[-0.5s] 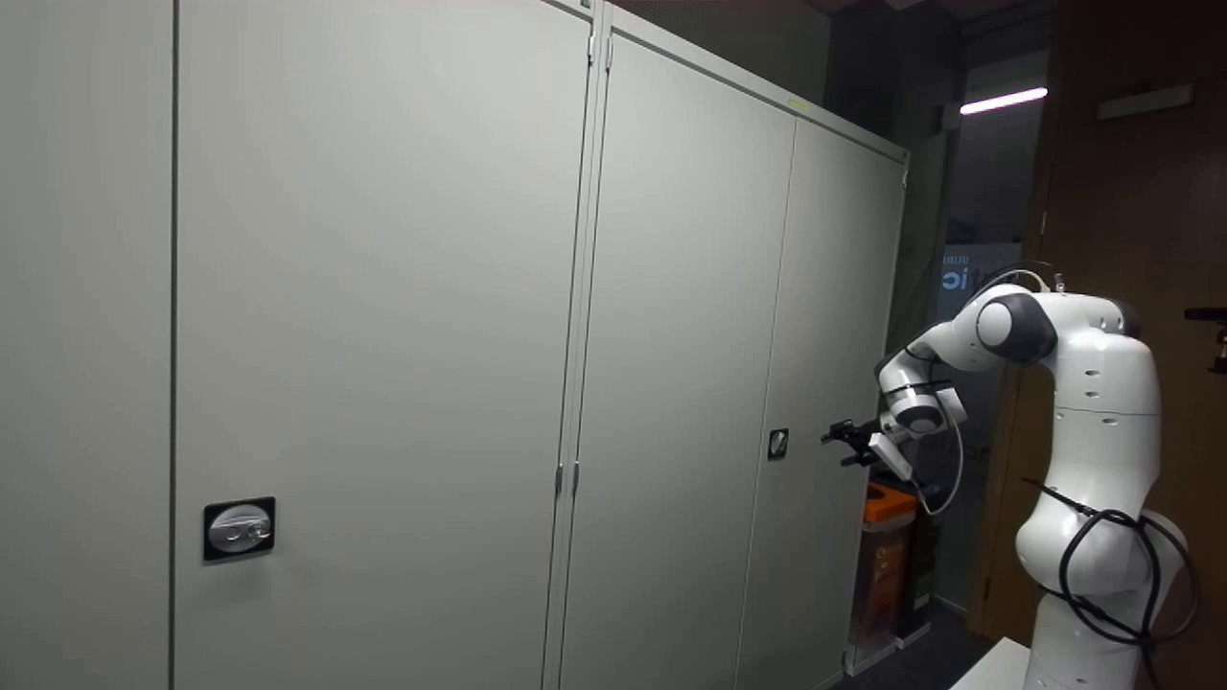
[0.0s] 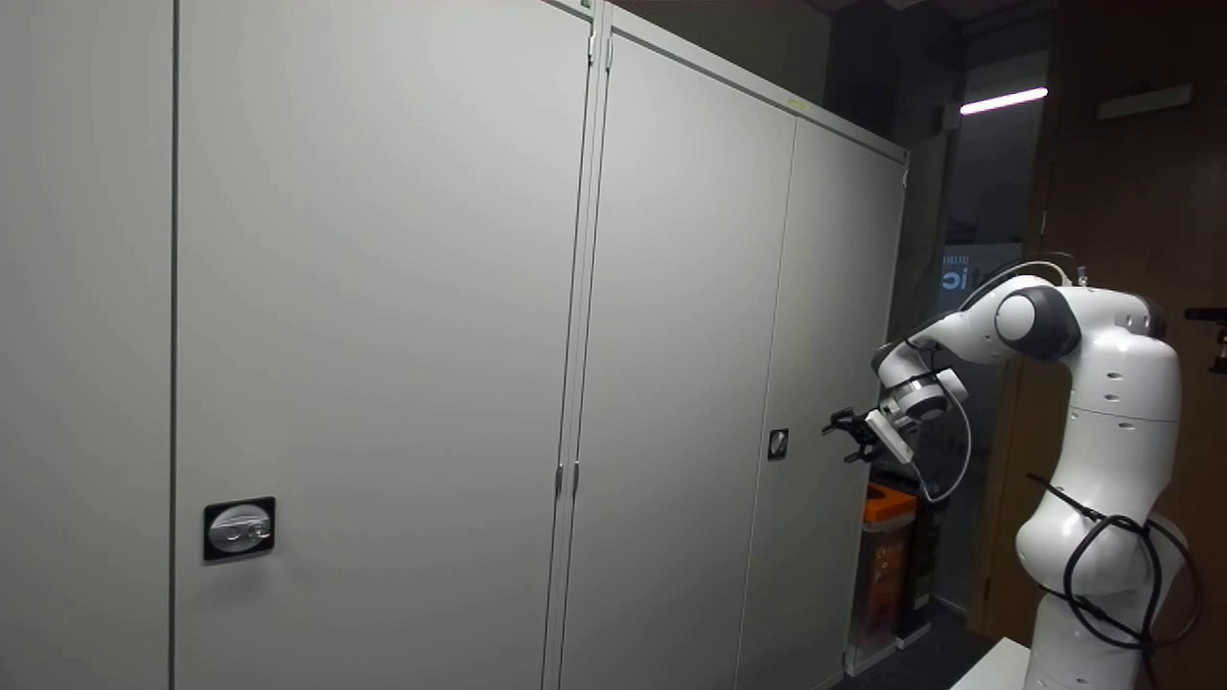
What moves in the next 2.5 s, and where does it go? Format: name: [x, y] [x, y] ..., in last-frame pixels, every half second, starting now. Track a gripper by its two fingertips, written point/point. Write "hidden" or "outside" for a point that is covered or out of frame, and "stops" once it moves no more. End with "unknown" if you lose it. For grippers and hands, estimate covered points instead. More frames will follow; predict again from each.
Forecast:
gripper: [844, 460]/[823, 436] [842, 449]/[823, 421] [846, 442]/[827, 413] [851, 433]/[833, 406] [872, 427]/[850, 400] [912, 433]/[878, 411]

